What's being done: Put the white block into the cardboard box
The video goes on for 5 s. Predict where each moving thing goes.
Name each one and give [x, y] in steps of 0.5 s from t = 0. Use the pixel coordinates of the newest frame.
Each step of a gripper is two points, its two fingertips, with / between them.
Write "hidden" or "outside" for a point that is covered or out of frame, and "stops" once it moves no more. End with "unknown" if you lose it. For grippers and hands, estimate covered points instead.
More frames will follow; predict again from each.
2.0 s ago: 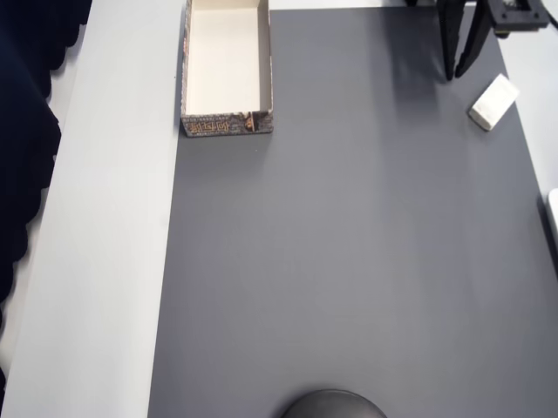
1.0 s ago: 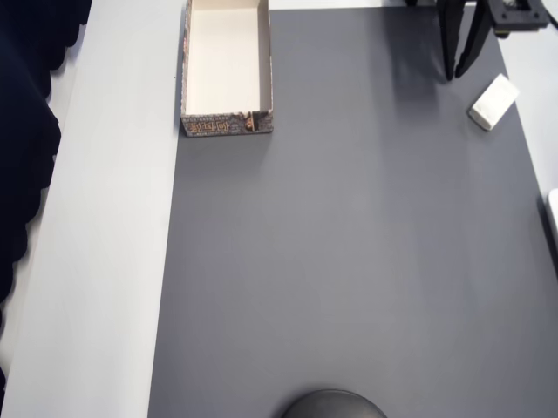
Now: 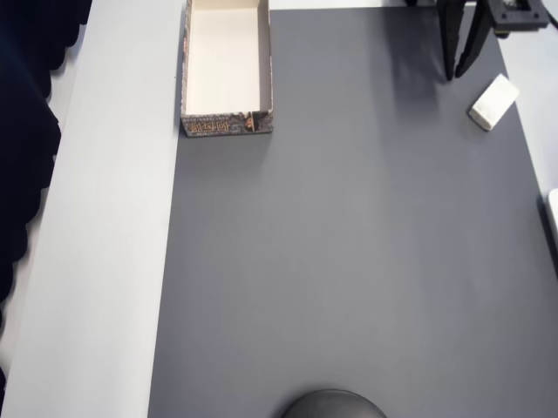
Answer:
black gripper: [450, 80]/[458, 77] [454, 80]/[462, 76] [464, 66]/[472, 63] [480, 65]/[489, 62] [498, 75]/[506, 74] [500, 72]/[509, 71] [501, 69]/[508, 70] [498, 67]/[508, 73] [493, 68]/[511, 80] [489, 69]/[513, 86] [484, 69]/[523, 94]

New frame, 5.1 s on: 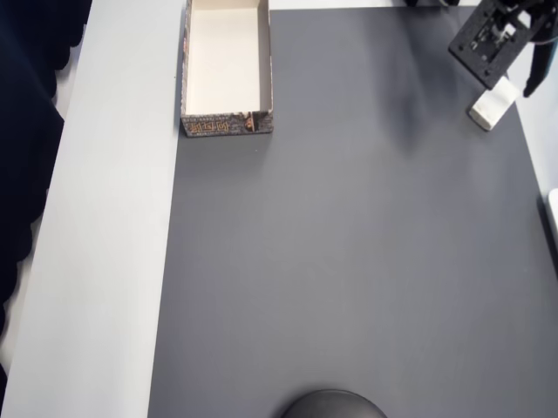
black gripper: [483, 70]/[526, 96] [481, 77]/[525, 104] [480, 88]/[523, 118] [474, 92]/[519, 125] [475, 95]/[520, 130] [477, 97]/[522, 133] [477, 96]/[521, 132] [477, 96]/[517, 129] [478, 97]/[509, 126] [482, 99]/[508, 125] [485, 99]/[507, 118]

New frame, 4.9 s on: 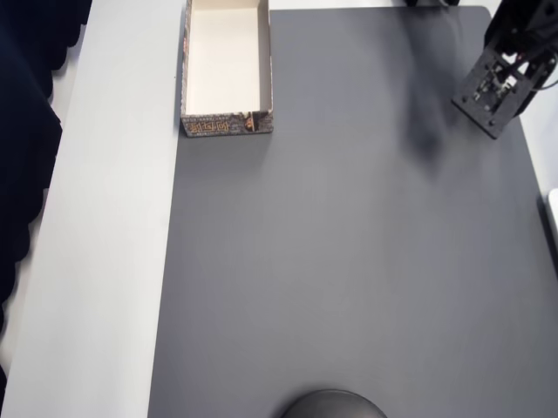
white block: [496, 103] [495, 100] [493, 93] [472, 66] [392, 50] [304, 30] [254, 28] [231, 33] [227, 32] [225, 38] [224, 58]
black gripper: [485, 99]/[507, 118] [484, 97]/[506, 115] [482, 90]/[504, 108] [459, 64]/[482, 80] [381, 50]/[405, 66] [294, 24]/[314, 43] [244, 20]/[261, 41] [222, 26]/[239, 47] [216, 33]/[240, 40] [212, 40]/[238, 42] [210, 59]/[237, 59]

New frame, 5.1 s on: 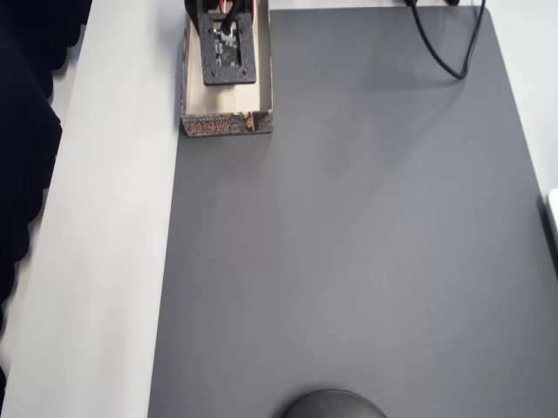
black gripper: [210, 64]/[236, 64] [209, 67]/[235, 67] [208, 71]/[236, 71] [206, 69]/[248, 70] [214, 41]/[260, 44] [225, 2]/[270, 10] outside [423, 22]/[452, 25] [462, 30]/[471, 28] [455, 56]/[463, 52] [456, 70]/[464, 67]

